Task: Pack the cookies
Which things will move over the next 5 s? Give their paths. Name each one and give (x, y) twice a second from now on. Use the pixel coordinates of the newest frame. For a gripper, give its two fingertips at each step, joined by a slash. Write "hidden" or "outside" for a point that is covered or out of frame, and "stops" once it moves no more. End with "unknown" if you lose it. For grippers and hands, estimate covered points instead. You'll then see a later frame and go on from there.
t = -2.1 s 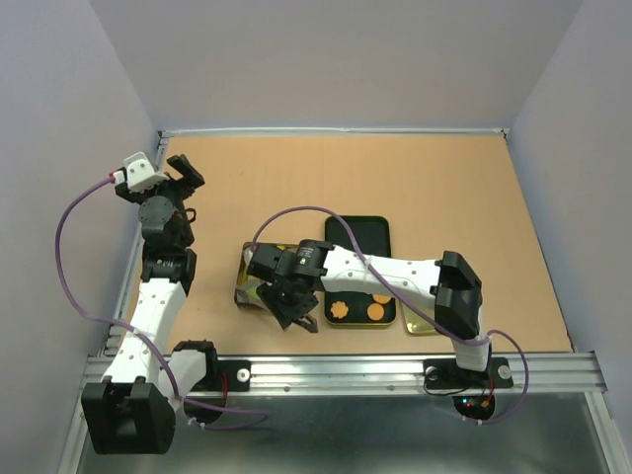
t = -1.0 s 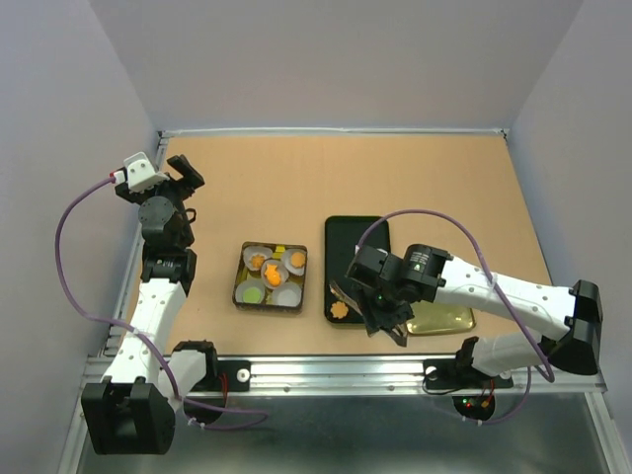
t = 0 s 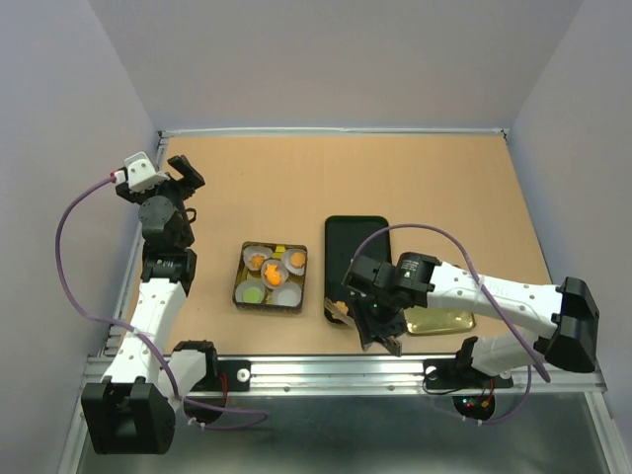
metal tongs: (362, 322) (360, 330) (367, 319) (327, 288) (305, 309) (310, 314) (317, 300) (394, 200) (411, 201) (412, 207) (413, 208)
orange flower-shaped cookie: (340, 308) (340, 308) (345, 298) hidden (278, 283) (286, 292) stops
robot's right gripper: (364, 350)/(381, 345) (364, 358)/(377, 354) (371, 341)/(382, 336) (327, 303)/(338, 299) (313, 329)/(323, 324) (314, 331)/(328, 323) (320, 314)/(337, 306) (387, 220)/(404, 221) (404, 221)/(422, 224) (402, 225)/(426, 227) (410, 218)/(435, 222)

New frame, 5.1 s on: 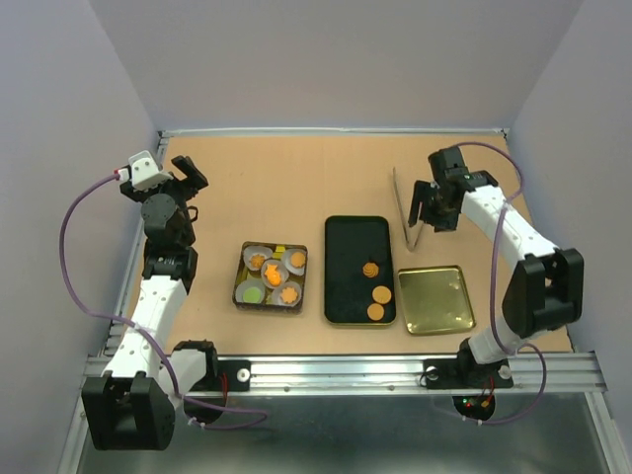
Santa tin lid with gold underside: (436, 300) (436, 300) (436, 300) (436, 300) (436, 300) (436, 295) (432, 274) (395, 161) (354, 98) (343, 108) (333, 105)
robot's left gripper: (154, 172)/(187, 157) (153, 172)/(186, 157) (152, 173)/(185, 157) (152, 173)/(185, 157) (152, 173)/(185, 157) (152, 173)/(185, 157) (154, 172)/(187, 157) (180, 129)/(214, 124) (241, 123)/(247, 125) (273, 143)/(259, 137) (304, 168)/(289, 151)
robot's right gripper: (413, 225)/(435, 230) (402, 288)/(410, 290) (400, 298)/(408, 300) (397, 301)/(405, 302) (398, 300)/(404, 302) (399, 305)/(400, 305) (406, 277)/(406, 277) (366, 148)/(366, 148) (363, 91)/(363, 91) (354, 106)/(354, 106) (350, 102)/(350, 102)

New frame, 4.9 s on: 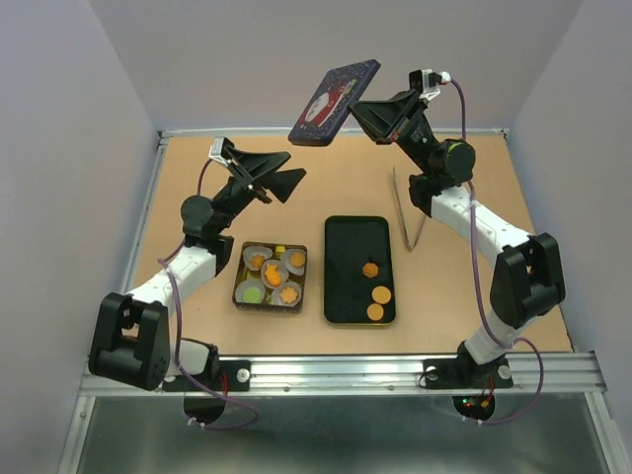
Santa tin lid with gold underside: (334, 104) (335, 106) (339, 111) (336, 122) (329, 131) (321, 144) (314, 145) (303, 192) (294, 220) stops
robot's left gripper: (302, 168)/(288, 152) (319, 165)/(305, 147) (319, 158)/(305, 140) (314, 152)/(298, 135) (315, 152)/(300, 135) (311, 142)/(309, 139) (304, 143)/(302, 141) (295, 189)/(295, 188) (291, 219)/(292, 218) stops
robot's right gripper: (350, 101)/(350, 101) (349, 104)/(349, 104) (353, 111)/(353, 111) (352, 115)/(352, 115) (343, 145)/(343, 145) (344, 161)/(343, 162) (376, 182)/(361, 180) (367, 191)/(362, 196) (330, 202)/(328, 204) (327, 205)/(325, 206) (325, 209)/(326, 210)

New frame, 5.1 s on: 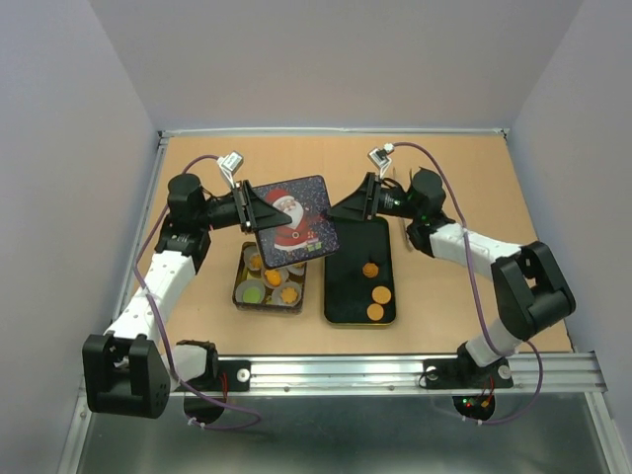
orange flower-shaped cookie: (288, 295) (288, 295) (288, 295) (288, 295) (288, 295) (288, 295) (288, 295) (288, 295) (288, 295) (288, 295) (302, 296)
Santa tin lid with gold underside: (294, 221) (292, 220) (291, 217) (294, 223) (295, 225) (298, 221) (300, 222) (319, 216) (333, 214) (340, 211) (342, 213)
square cookie tin with paper cups: (271, 277) (271, 277) (271, 277) (271, 277) (271, 277) (271, 277) (271, 277) (271, 277) (271, 277) (271, 277) (284, 279)
robot's left gripper: (290, 218)/(290, 217) (289, 217)/(290, 216) (290, 214)/(291, 214) (290, 221)/(291, 220) (288, 228)/(292, 224) (283, 227)/(287, 224) (281, 230)/(287, 227) (268, 229)/(274, 220) (213, 229)/(230, 218) (218, 262)/(233, 247) (235, 276)/(247, 260)
robot's right gripper: (327, 210)/(328, 210) (327, 206)/(330, 205) (315, 217)/(316, 217) (316, 222)/(318, 222) (316, 224)/(316, 224) (319, 219)/(320, 219) (327, 214)/(328, 215) (357, 184)/(358, 185) (360, 185)/(360, 186) (361, 200)/(361, 202) (361, 200)/(361, 201)

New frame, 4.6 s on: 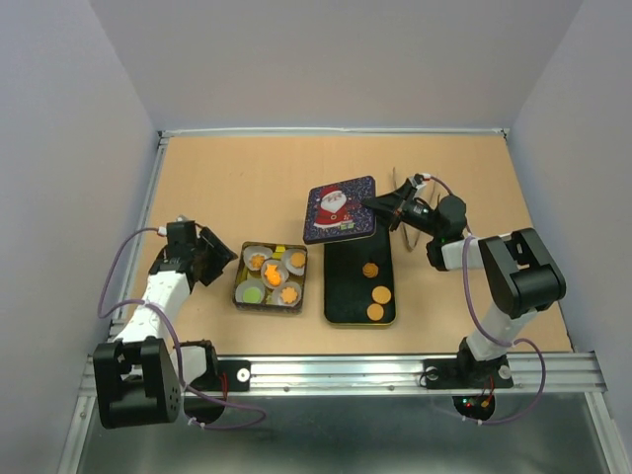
orange flower-shaped cookie: (288, 295) (305, 296) (322, 296) (326, 296) (325, 296) hidden hidden hidden hidden hidden hidden
Santa tin lid with gold underside: (340, 210) (343, 213) (345, 216) (339, 229) (319, 264) (316, 269) (314, 276) (313, 276) (307, 275) (308, 275) (312, 280)
square cookie tin with paper cups: (271, 277) (287, 279) (303, 280) stops
black rectangular tray: (359, 270) (366, 269) (372, 269) stops
robot's left gripper: (222, 271)/(236, 256) (239, 276)/(250, 260) (267, 281)/(275, 264) (265, 254)/(275, 238) (242, 256)/(251, 243) (255, 270)/(264, 259) (257, 270)/(265, 260) (258, 272)/(265, 262) stops
robot's right gripper: (361, 200)/(361, 202) (361, 200)/(361, 201) (366, 209)/(366, 210) (366, 221)/(365, 222) (335, 255)/(335, 256) (335, 264)/(335, 265) (336, 268)/(338, 281) (336, 262)/(338, 274) (329, 263)/(331, 273) (331, 266)/(335, 273) (335, 256)/(350, 261)

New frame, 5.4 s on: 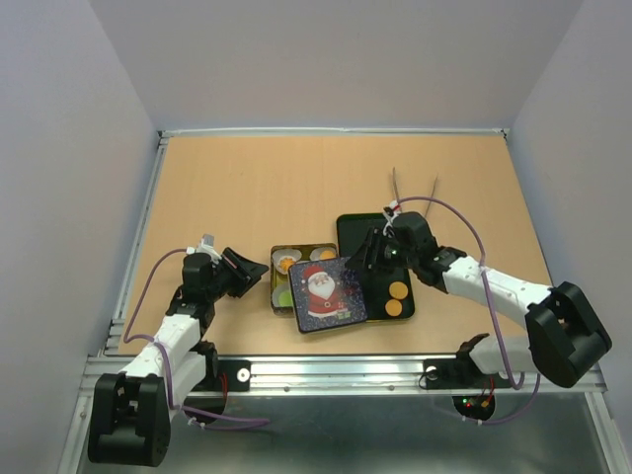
Santa tin lid with gold underside: (328, 294) (322, 295) (317, 292) (313, 287) (310, 278) (310, 277) (316, 275) (317, 274) (319, 272) stops
robot's left gripper: (259, 276)/(267, 266) (260, 268)/(269, 260) (266, 276)/(275, 268) (262, 267)/(271, 260) (271, 276)/(280, 269) (258, 274)/(268, 266) (262, 267)/(273, 260) (268, 277)/(280, 269) (270, 274)/(281, 267) (273, 268)/(283, 262) (277, 263)/(286, 258)
robot's right gripper: (344, 266)/(353, 269) (339, 285)/(344, 286) (328, 273)/(333, 275) (325, 270)/(330, 271) (317, 259)/(322, 261) (317, 258)/(321, 260) (315, 255)/(319, 256) stops

